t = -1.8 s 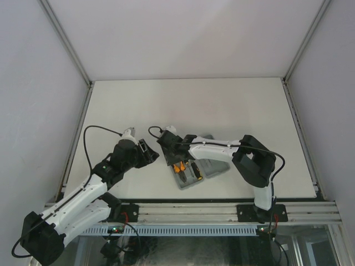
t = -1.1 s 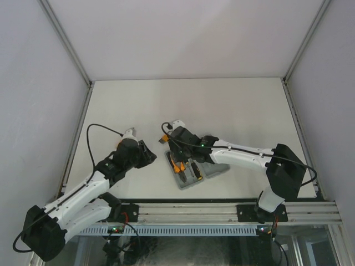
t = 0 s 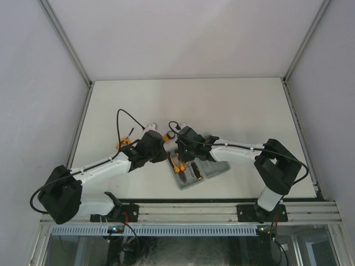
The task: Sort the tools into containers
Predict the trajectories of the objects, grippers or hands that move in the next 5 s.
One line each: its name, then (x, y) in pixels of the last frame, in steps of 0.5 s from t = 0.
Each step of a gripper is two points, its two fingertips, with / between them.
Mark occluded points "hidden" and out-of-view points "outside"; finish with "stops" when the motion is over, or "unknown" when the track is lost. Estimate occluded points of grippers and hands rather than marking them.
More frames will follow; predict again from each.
robot's left gripper: (166, 155)/(167, 155) (168, 157)/(168, 157) (169, 158)/(170, 158) (171, 157)/(171, 157) (171, 157)/(171, 157) (171, 158)/(171, 158) (171, 159)/(171, 159) (170, 158)/(170, 158) (164, 155)/(168, 154) (165, 162)/(168, 161) (167, 163)/(170, 163)
robot's right gripper: (180, 157)/(180, 157) (180, 159)/(181, 159) (183, 159)/(183, 158) (183, 159)/(183, 159) (182, 160)/(182, 160) (182, 160)/(182, 160) (182, 160)/(182, 160) (180, 159)/(180, 159) (195, 150)/(197, 149) (217, 152)/(222, 153) (222, 157)/(228, 158)

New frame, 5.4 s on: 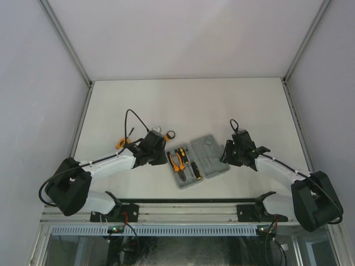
grey plastic tool case: (198, 161) (192, 163) (190, 163) (190, 163) (190, 163) (189, 163) (189, 163) (189, 163) (189, 165) stops
robot's left gripper: (164, 161)/(166, 161) (156, 158)/(158, 158) (159, 154)/(159, 154) (163, 151)/(163, 151) (164, 154)/(164, 154) (164, 152)/(164, 152) (164, 152)/(164, 152) (164, 152)/(164, 152) (160, 158)/(161, 158) (142, 141)/(146, 140) (119, 141)/(128, 137)
robot's right gripper: (221, 160)/(227, 162) (214, 168)/(220, 169) (205, 158)/(208, 158) (172, 155)/(174, 155) (172, 162)/(174, 162) (172, 162)/(174, 162) (173, 161)/(174, 161) (173, 161)/(174, 162) (176, 168)/(177, 168) (189, 156)/(192, 156) (205, 161)/(211, 161)

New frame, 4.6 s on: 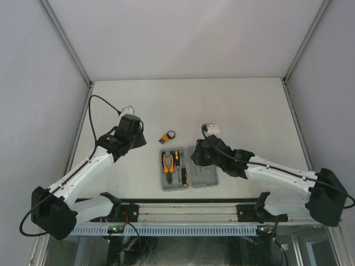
orange tape measure: hidden hidden (124, 144) (124, 144) (125, 145) (128, 147) (131, 150) stops
robot's left gripper: (140, 140)/(144, 139) (117, 142)/(128, 137) (107, 141)/(121, 133) (112, 143)/(127, 136) (118, 144)/(130, 139) (121, 143)/(130, 141) (137, 144)/(145, 143) (153, 144)/(160, 145) (131, 136)/(143, 133) (121, 147)/(135, 140) (126, 152)/(137, 147)
robot's right gripper: (193, 156)/(196, 156) (206, 162)/(212, 161) (207, 164)/(215, 163) (205, 166)/(212, 165) stops

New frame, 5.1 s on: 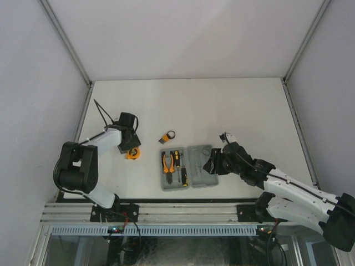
orange tape measure: (133, 153) (141, 153) (141, 153) (141, 153) (141, 153) (147, 149) (151, 146) stops
robot's left gripper: (128, 151)/(137, 147) (146, 144)/(152, 143) (140, 135)/(151, 133) (134, 148)/(148, 143) (136, 155)/(148, 150) (141, 153)/(151, 149) (147, 149)/(159, 142) (137, 134)/(152, 125) (118, 143)/(134, 134) (107, 150)/(125, 142) (103, 149)/(121, 142)
robot's right gripper: (204, 167)/(212, 167) (204, 167)/(211, 167) (204, 167)/(211, 167) (203, 168)/(211, 168) (203, 169)/(211, 168) (203, 169)/(211, 168) (203, 168)/(213, 167) (196, 162)/(207, 161) (171, 149)/(184, 148) (149, 142)/(163, 140) (144, 143)/(159, 140)

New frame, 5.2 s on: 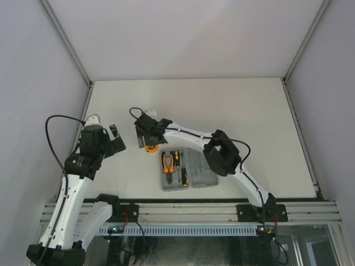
orange tape measure: (151, 146) (151, 146) (151, 145) (155, 144) (180, 162) (194, 171) (201, 172) (206, 174) (209, 176) stops
robot's right gripper: (143, 145)/(157, 142) (147, 148)/(158, 144) (146, 149)/(156, 145) (151, 143)/(162, 139) (182, 167)/(192, 162) (188, 171)/(198, 167) (196, 172)/(207, 169) (202, 174)/(214, 173) (204, 175)/(215, 175) (204, 176)/(216, 175) (204, 173)/(217, 171)

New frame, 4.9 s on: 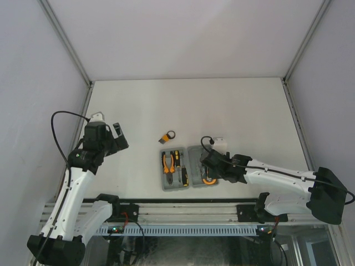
robot's left gripper: (107, 148)/(125, 141) (112, 147)/(129, 140) (125, 149)/(142, 143) (142, 156)/(157, 152) (146, 157)/(160, 154) stops
robot's right gripper: (204, 173)/(217, 171) (204, 168)/(220, 166) (206, 165)/(223, 165) (206, 173)/(213, 172) (204, 171)/(210, 170) (205, 172)/(209, 172) (200, 179)/(204, 178) (199, 170)/(202, 169) (213, 169)/(217, 168) (213, 174)/(217, 173) (212, 175)/(216, 174)

